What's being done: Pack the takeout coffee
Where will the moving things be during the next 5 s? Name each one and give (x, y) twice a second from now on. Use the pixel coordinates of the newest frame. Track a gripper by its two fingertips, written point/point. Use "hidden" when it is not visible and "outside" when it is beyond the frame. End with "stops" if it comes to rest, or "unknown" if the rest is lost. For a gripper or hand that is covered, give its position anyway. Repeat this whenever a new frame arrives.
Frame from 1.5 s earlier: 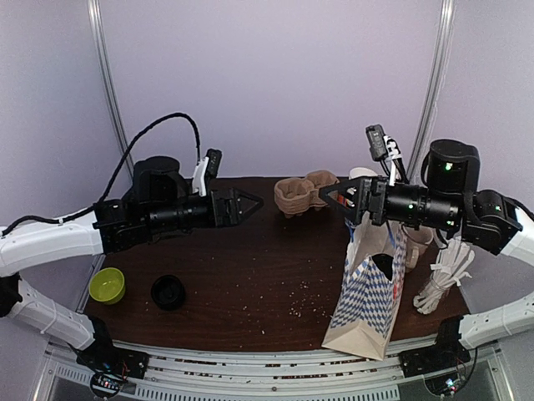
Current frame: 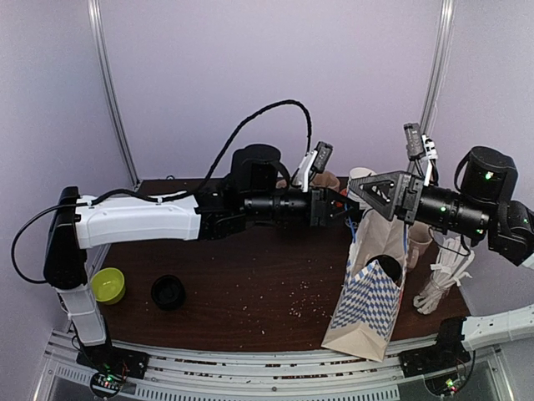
blue checkered paper bag: (369, 288) (340, 275) (310, 263) (302, 257) (308, 257) (312, 260) (312, 265) (303, 266) (287, 260) (285, 265) (294, 278)
white coffee cup with black lid: (380, 275) (350, 267) (319, 259) (309, 255) (316, 254) (320, 254) hidden (311, 266) (304, 263) hidden (314, 282)
robot's left gripper: (350, 206)/(358, 209) (343, 198)/(343, 198) (267, 166)/(267, 166) (257, 193)/(257, 193) (259, 197)/(259, 197) (262, 200)/(262, 200) (259, 201)/(259, 201) (252, 198)/(252, 198) (235, 183)/(235, 183) (234, 179)/(234, 179) (236, 183)/(252, 189)
robot's right gripper: (352, 183)/(364, 186) (332, 182)/(347, 185) (295, 162)/(314, 167) (299, 168)/(319, 176) (316, 143)/(318, 156) (336, 120)/(322, 135) (333, 140)/(312, 149) (334, 211)/(307, 206) (348, 242)/(320, 230) (384, 203)/(335, 191) (355, 236)/(322, 223)

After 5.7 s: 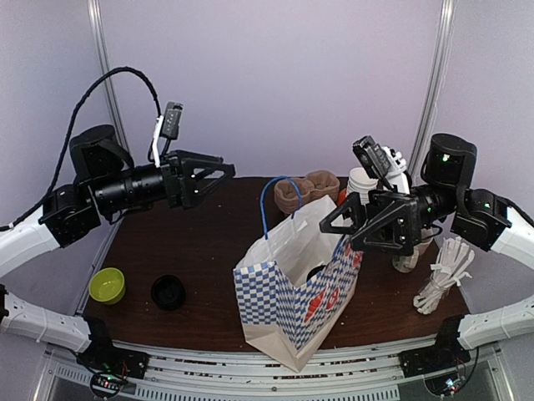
robot's left gripper: (223, 164)/(235, 173) (310, 220)/(322, 237) (332, 224)/(339, 244) (348, 224)/(351, 237) (352, 231)/(352, 231) (352, 223)/(352, 223) (353, 217)/(353, 217) (351, 215)/(351, 215) (341, 216)/(341, 216) (339, 221)/(339, 221) (336, 217)/(336, 217)
robot's right gripper: (352, 243)/(322, 227) (358, 239)/(323, 224) (361, 237)/(323, 222) (359, 239)/(322, 225) (361, 240)/(323, 226) (352, 239)/(326, 220) (353, 208)/(328, 199) (347, 201)/(324, 195) (337, 246)/(317, 227) (328, 270)/(318, 240) (328, 274)/(319, 238)

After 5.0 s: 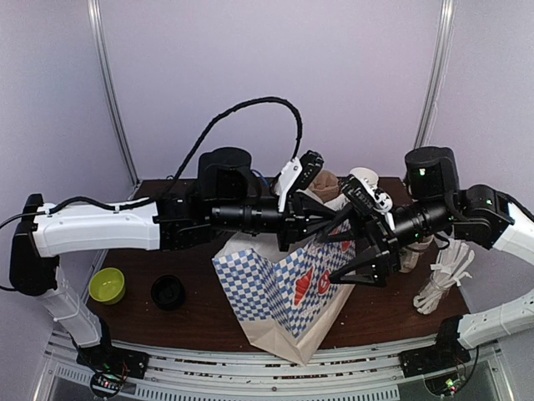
blue checkered paper bag: (290, 277) (328, 284) (324, 278) (325, 264) (335, 253) (346, 260) (340, 262) (326, 260) (315, 261) (262, 235) (267, 227)
white coffee cup with black lid: hidden (337, 278) (334, 273) (329, 264) (324, 259) hidden (335, 252) hidden hidden hidden (284, 241)
robot's left gripper: (336, 217)/(336, 217) (312, 202)/(312, 202) (300, 190)/(305, 198) (256, 169)/(276, 189) (258, 181)/(282, 198) (237, 176)/(267, 190) (233, 219)/(260, 220) (242, 216)/(267, 216) (263, 211)/(263, 211) (234, 149)/(234, 149) (238, 158)/(238, 158)
robot's right gripper: (331, 277)/(321, 239) (351, 268)/(347, 232) (337, 219)/(336, 197) (312, 155)/(323, 150) (308, 134)/(325, 131) (331, 127)/(340, 121) (325, 131)/(339, 126) (310, 146)/(323, 140) (301, 154)/(310, 147) (315, 196)/(301, 165) (326, 280)/(317, 229)

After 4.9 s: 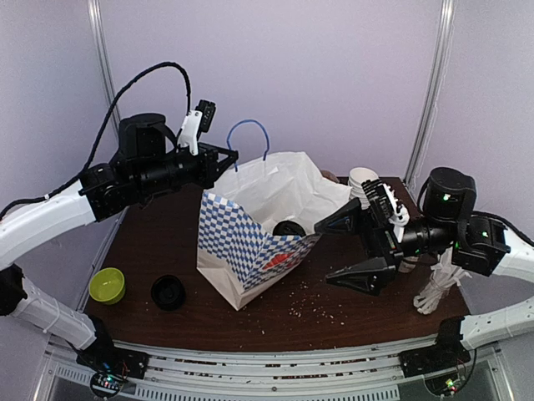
blue checkered paper bag: (265, 226) (278, 235) (277, 234) (253, 225) (246, 202) (262, 220) (279, 238) (278, 237) (282, 237) (312, 277) (316, 282)
white coffee cup with black lid: (283, 241) (291, 244) (291, 243) (269, 236) (264, 211) (279, 226) (294, 241) (295, 243) (296, 243) (327, 271) (332, 276)
robot's left gripper: (236, 156)/(236, 156) (248, 174)/(248, 174) (249, 174)/(249, 174) (230, 136)/(230, 136) (223, 106)/(223, 106) (241, 126)/(241, 126) (265, 179)/(265, 179) (250, 173)/(265, 185) (224, 147)/(232, 174) (276, 186)/(278, 213) (278, 167)/(280, 200)
robot's right gripper: (327, 278)/(316, 228) (323, 290)/(321, 240) (321, 283)/(316, 232) (336, 233)/(320, 184) (360, 194)/(328, 155) (339, 234)/(318, 187) (318, 304)/(307, 257) (322, 311)/(310, 262) (325, 293)/(311, 243) (336, 264)/(317, 215) (340, 269)/(321, 220)

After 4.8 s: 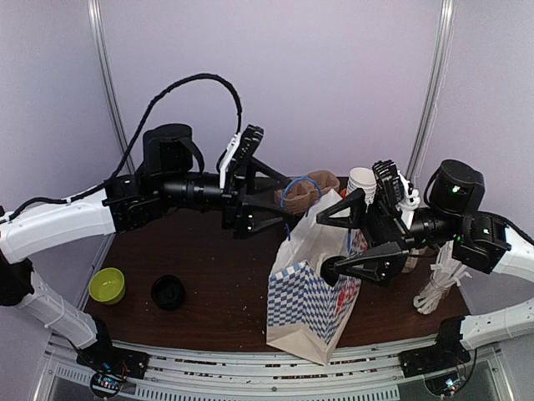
white coffee cup with black lid: (332, 276) (333, 276) (333, 277) (334, 277) (334, 277) (334, 278) (335, 278) (334, 277) (331, 275) (327, 274) (319, 270)
robot's left gripper: (289, 184)/(291, 217) (321, 213)/(326, 237) (345, 209)/(354, 233) (355, 228)/(360, 247) (360, 233)/(360, 233) (357, 238)/(357, 238) (353, 246)/(353, 246) (348, 251)/(348, 251) (346, 251)/(346, 251) (344, 249)/(344, 249) (342, 247)/(342, 247)
robot's right gripper: (336, 266)/(318, 218) (349, 272)/(329, 222) (355, 273)/(333, 222) (349, 276)/(327, 226) (346, 282)/(325, 232) (349, 299)/(330, 251) (349, 312)/(328, 263) (349, 322)/(326, 273) (349, 327)/(325, 279) stops

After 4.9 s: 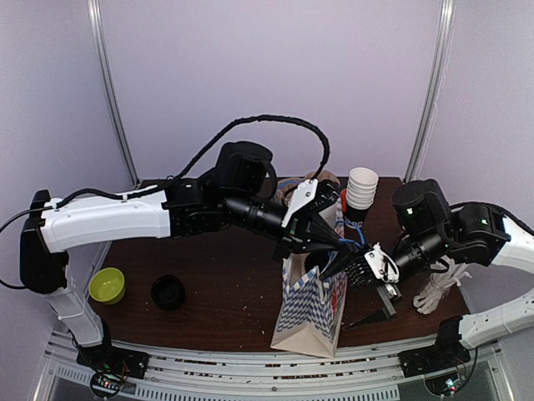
blue checkered paper bag: (311, 276) (310, 268) (310, 259) (313, 252) (316, 250) (316, 247) (314, 243) (314, 237) (315, 233) (318, 233) (324, 234)
robot's left gripper: (342, 247)/(342, 247) (344, 248)/(344, 248) (340, 245)/(340, 245) (350, 242)/(350, 242) (358, 243)/(358, 243) (364, 245)/(364, 245) (371, 242)/(371, 242) (374, 239)/(374, 239) (373, 239)/(373, 239) (373, 241)/(373, 241) (369, 245)/(369, 245)
robot's right gripper: (345, 327)/(323, 279) (339, 316)/(322, 268) (332, 306)/(317, 263) (332, 303)/(318, 262) (334, 302)/(319, 263) (334, 303)/(319, 266) (329, 301)/(319, 261) (319, 293)/(312, 253) (318, 294)/(309, 257) (315, 294)/(306, 258) (310, 298)/(300, 262)

